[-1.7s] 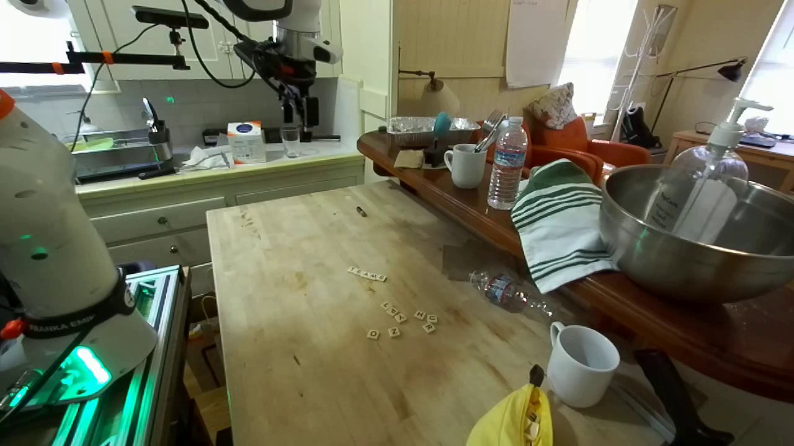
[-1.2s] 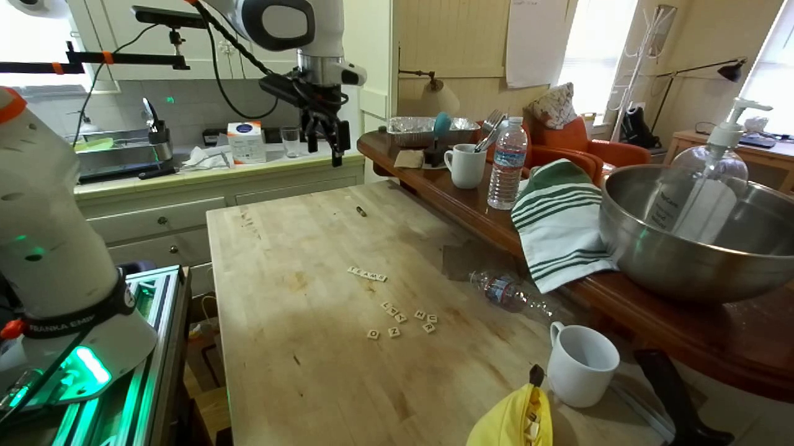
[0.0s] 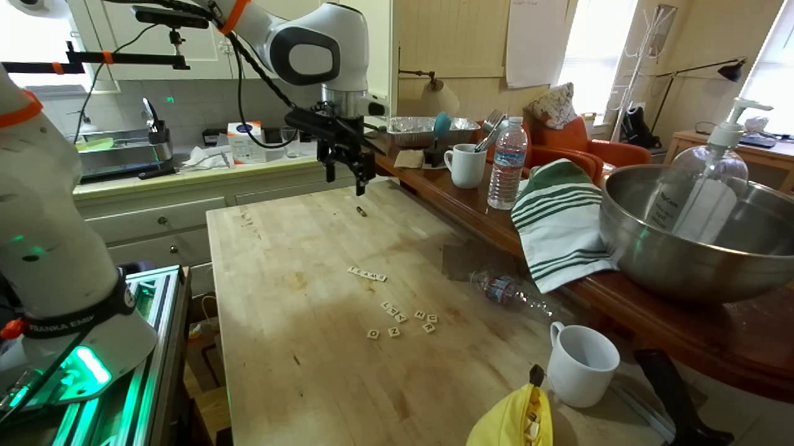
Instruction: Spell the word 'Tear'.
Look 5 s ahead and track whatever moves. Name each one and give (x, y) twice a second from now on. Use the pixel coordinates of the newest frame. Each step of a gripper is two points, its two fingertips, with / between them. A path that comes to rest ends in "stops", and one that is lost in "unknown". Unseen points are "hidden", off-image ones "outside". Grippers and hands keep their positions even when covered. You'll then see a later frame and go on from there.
cream letter tile: (375, 276) (375, 276) (375, 276) (375, 276) (375, 276) (375, 276) (375, 276) (376, 278) (385, 282) (395, 284) (399, 284)
cream letter tile: (382, 279) (382, 279) (382, 279) (382, 279) (382, 279) (382, 279) (382, 279) (384, 279) (391, 283) (402, 287) (407, 287)
gripper: (361, 195)/(333, 183) (380, 214)/(350, 204) (382, 237)/(357, 229) (374, 252)/(368, 250) (374, 264)/(374, 264) (374, 273)/(374, 273) (375, 277)/(374, 277) (377, 277)/(377, 277) (386, 280)/(386, 280) (400, 285)/(399, 285) (406, 276)/(406, 276)

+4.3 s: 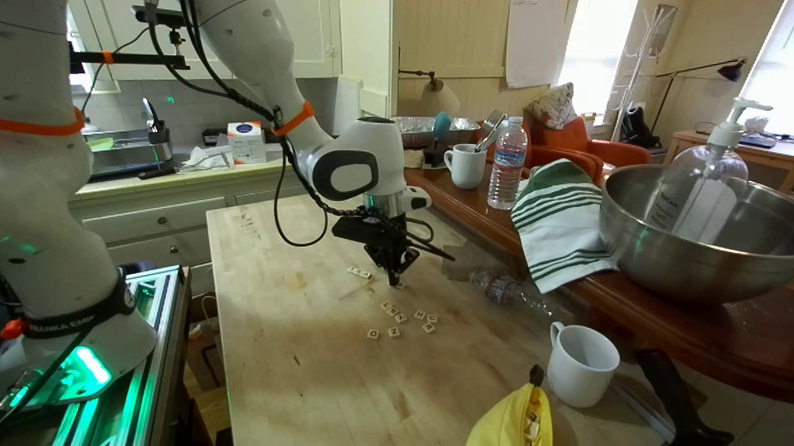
gripper: (395, 284)/(395, 283) (403, 283)/(403, 282) (415, 264)/(414, 264) (422, 283)/(422, 283) (422, 309)/(422, 309) (430, 322)/(429, 322) (435, 328)/(435, 328) (439, 326)/(439, 326) stops

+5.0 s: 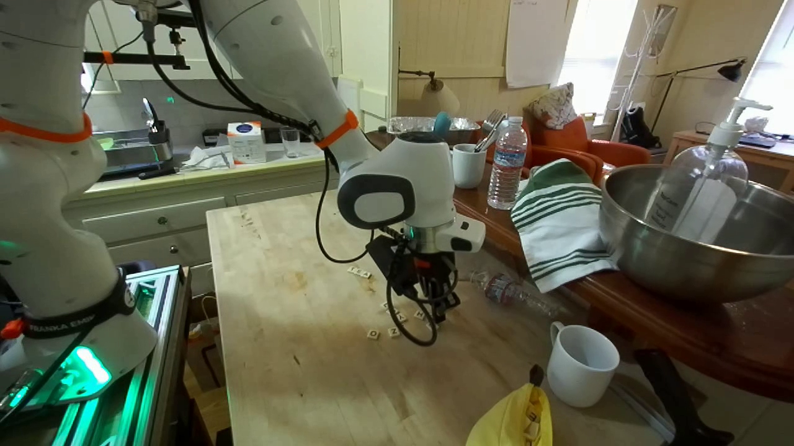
cream letter tile: (433, 327) (434, 327) (435, 327) (441, 326) (448, 321) (448, 310) (442, 298) (428, 288) (411, 279) (394, 275) (384, 275)
gripper: (439, 321)/(439, 321) (437, 324)/(437, 324) (437, 325)/(437, 325) (443, 323)/(443, 323) (450, 318)/(450, 317) (452, 308)/(451, 307) (445, 295)/(445, 294) (435, 283)/(435, 283) (412, 276)/(412, 276) (396, 273)/(396, 272) (385, 272)/(385, 272)

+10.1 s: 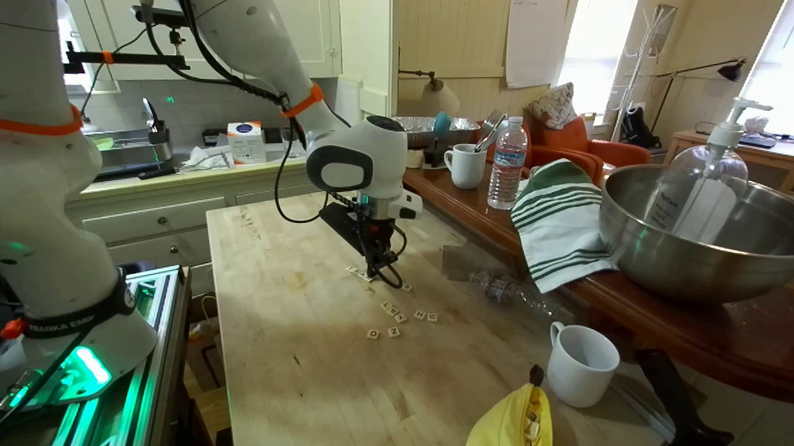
cream letter tile: (399, 284) (399, 284) (399, 284) (399, 284) (399, 284) (399, 284) (405, 289) (424, 301) (434, 307) stops
cream letter tile: (407, 287) (407, 287) (407, 287) (407, 287) (407, 287) (407, 287) (412, 292) (431, 301) (441, 304) stops
gripper: (373, 275)/(372, 275) (372, 275)/(372, 275) (375, 270)/(375, 270) (392, 271)/(391, 271) (404, 277)/(404, 277) (402, 285)/(402, 285) (408, 289)/(408, 289) (426, 300)/(426, 300) (439, 310)/(439, 310) (435, 284)/(435, 283) (400, 257)/(400, 257)

